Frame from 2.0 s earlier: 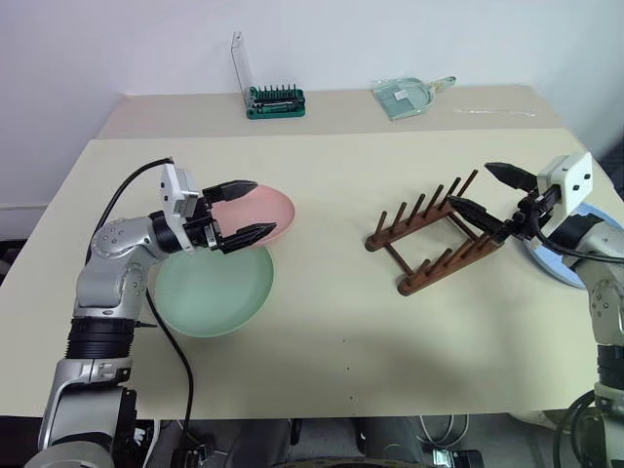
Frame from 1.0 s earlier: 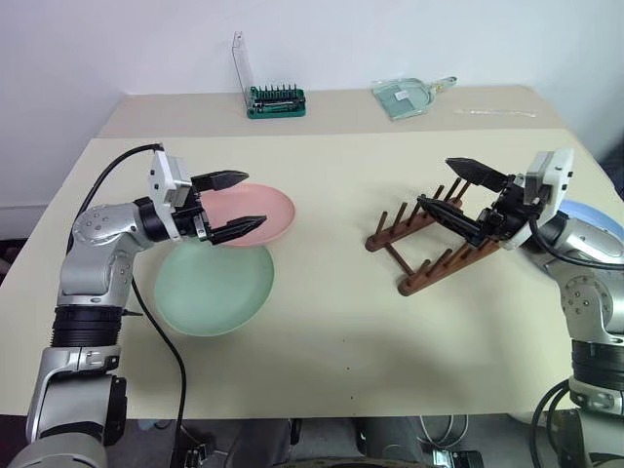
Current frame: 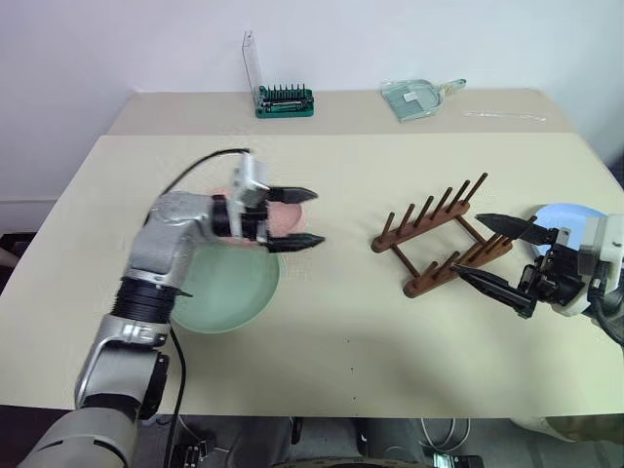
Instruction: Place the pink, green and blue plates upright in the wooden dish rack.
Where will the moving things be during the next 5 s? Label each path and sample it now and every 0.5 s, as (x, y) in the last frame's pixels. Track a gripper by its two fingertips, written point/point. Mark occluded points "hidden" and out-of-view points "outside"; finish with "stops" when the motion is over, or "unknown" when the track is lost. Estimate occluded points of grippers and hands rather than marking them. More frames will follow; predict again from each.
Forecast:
wooden dish rack: (442, 238) (442, 238) (442, 238) (442, 238) (463, 247) (454, 242) (436, 228) stops
left gripper: (319, 196)/(326, 239) (365, 233)/(373, 275) (397, 260)/(408, 298) (412, 272)/(425, 305) (421, 274)/(426, 282) (410, 262)/(415, 269) (395, 253)/(400, 259) (386, 243)/(395, 263) (380, 240)/(386, 260) (377, 242)/(379, 250) (382, 268)/(383, 271)
right gripper: (475, 216)/(450, 265) (492, 224)/(466, 271) (513, 237)/(483, 283) (524, 239)/(491, 283) (526, 236)/(495, 282) (527, 233)/(492, 278) (522, 231)/(489, 275) (518, 228)/(485, 273) (500, 231)/(478, 263) (473, 237)/(468, 245) (468, 260)/(466, 263)

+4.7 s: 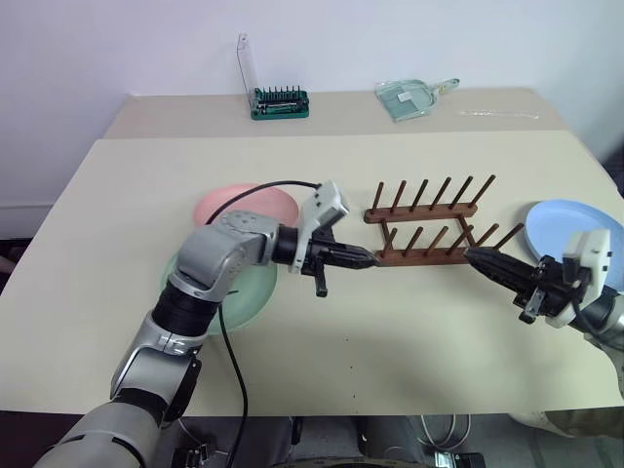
wooden dish rack: (434, 225) (434, 225) (430, 216) (424, 201) (416, 188) (413, 183) stops
blue plate: (585, 245) (585, 245) (583, 244) (580, 243) (574, 239) stops
left gripper: (377, 258)/(378, 262) (384, 274)/(386, 278) (384, 263)/(386, 267) (379, 236)/(380, 240) (373, 223)/(374, 227) (369, 216)/(370, 220) (376, 212)/(377, 216) (340, 159)/(355, 179) (265, 129)/(285, 147) (188, 161)/(201, 157) (177, 194)/(192, 189)
right gripper: (466, 250)/(464, 254) (469, 266)/(467, 270) (461, 260)/(459, 263) (447, 239)/(445, 242) (437, 224)/(435, 227) (434, 219)/(432, 222) (430, 221)/(428, 224) (451, 195)/(440, 217) (456, 174)/(440, 212) (434, 171)/(420, 214) (430, 175)/(414, 216)

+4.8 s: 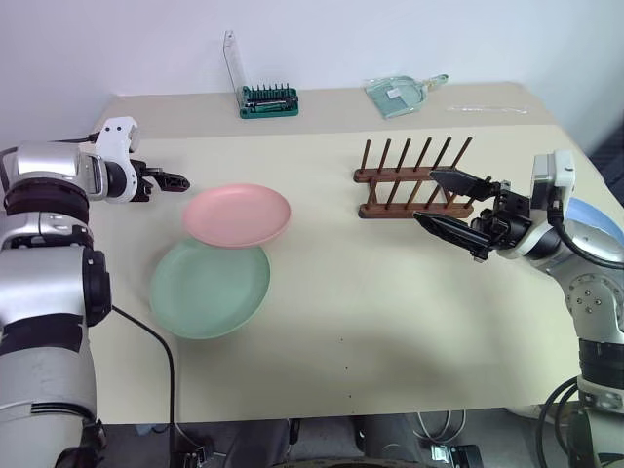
pink plate: (237, 215) (235, 216) (232, 216) (231, 218) (233, 223) (242, 166) (294, 44) (326, 26) (371, 33) (389, 38) (403, 41)
left gripper: (176, 189)/(190, 184) (179, 201)/(195, 197) (181, 213)/(201, 210) (184, 221)/(204, 218) (190, 217)/(197, 216) (195, 169)/(201, 167) (235, 57)/(240, 50) (260, 56)/(266, 49) (297, 61)/(302, 55) (314, 66)/(319, 59) (321, 81)/(365, 57)
right gripper: (429, 173)/(413, 214) (431, 178)/(415, 219) (434, 184)/(416, 223) (436, 188)/(418, 226) (442, 183)/(422, 223) (444, 176)/(421, 217) (390, 123)/(371, 191) (371, 98)/(365, 151) (366, 93)/(362, 141) (359, 116)/(364, 127) (370, 117)/(374, 128)

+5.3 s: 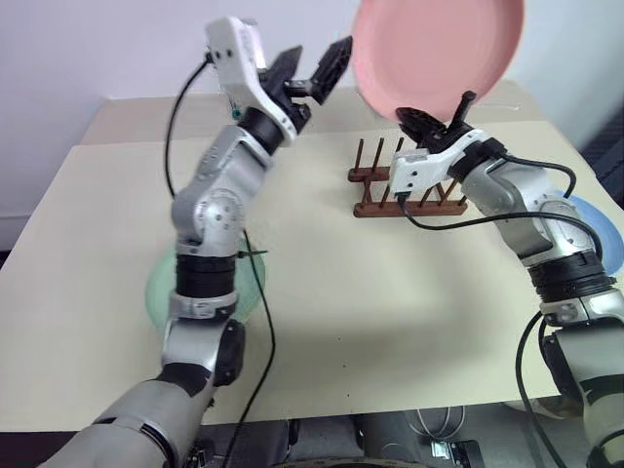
pink plate: (438, 39) (551, 15) (514, 64) (503, 118) (492, 131) (480, 144) stops
green plate: (206, 288) (203, 290) (203, 290) (203, 290) (203, 290) (203, 290) (203, 290) (203, 290) (203, 290) (204, 288) (224, 247)
left gripper: (301, 45)/(352, 36) (259, 91)/(295, 112) (288, 135)/(306, 181) (296, 130)/(316, 179) (296, 130)/(317, 179) (296, 130)/(318, 178) (238, 165)/(255, 181) (176, 229)/(197, 226) (152, 270)/(180, 270) (154, 279)/(170, 279) (175, 249)/(182, 247)
right gripper: (396, 110)/(400, 122) (510, 0)/(514, 0) (541, 29)/(544, 36) (534, 82)/(536, 89) (556, 51)/(553, 69) (577, 21)/(570, 49) (496, 99)/(495, 148) (436, 149)/(435, 206) (434, 147)/(429, 202) (442, 142)/(434, 194) (445, 138)/(436, 189)

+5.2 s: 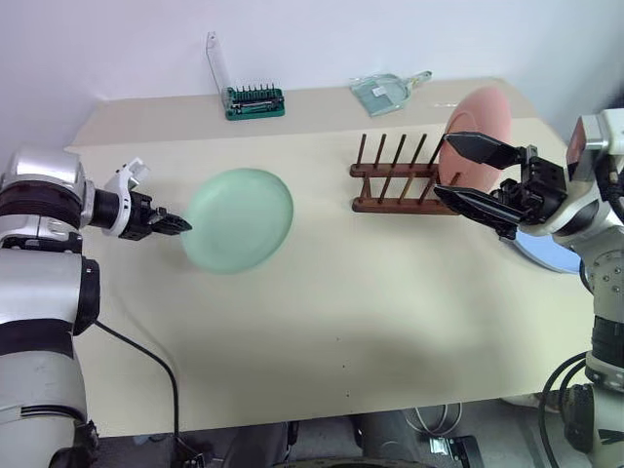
pink plate: (476, 146) (476, 146) (476, 146) (476, 146) (476, 146) (473, 145) (478, 147) (474, 146) (476, 146) (479, 147) (495, 149)
green plate: (237, 220) (259, 68) (298, 42) (360, 37) (363, 58) (382, 50) (487, 13) (479, 42) (463, 88) (460, 104) (439, 145)
left gripper: (185, 231)/(192, 228) (215, 119)/(220, 114) (255, 107)/(260, 101) (295, 96)/(301, 90) (300, 113)/(306, 107) (290, 116)/(325, 91) (263, 105)/(301, 121) (260, 128)/(288, 155) (266, 138)/(287, 167) (267, 133)/(290, 163) (258, 128)/(283, 155)
right gripper: (444, 137)/(434, 188) (344, 125)/(344, 191) (336, 110)/(340, 155) (340, 102)/(344, 146) (352, 120)/(358, 130) (367, 111)/(372, 122) (466, 22)/(471, 24) (493, 21)/(495, 24) (482, 57)/(482, 65) (476, 76)/(476, 84) (446, 113)/(446, 122)

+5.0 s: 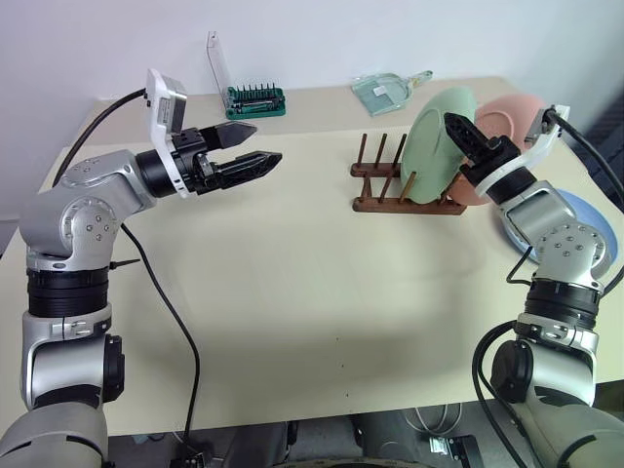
blue plate: (561, 230) (561, 230) (561, 230) (567, 227) (574, 223) (596, 185) (592, 48) (509, 14) (438, 57) (407, 88) (399, 100)
left gripper: (258, 128)/(283, 155) (260, 128)/(285, 154) (314, 200)/(326, 248) (320, 197)/(331, 248) (325, 195)/(336, 249) (328, 190)/(339, 246) (323, 181)/(337, 235) (306, 168)/(323, 220) (281, 161)/(300, 210) stops
right gripper: (446, 113)/(446, 122) (492, 38)/(490, 61) (552, 166)/(528, 193) (553, 183)/(540, 203) (553, 201)/(551, 213) (575, 180)/(580, 187) (580, 37)/(584, 41) (556, 0)/(559, 0) (488, 9)/(487, 10) (434, 53)/(433, 58) (418, 70)/(416, 76)

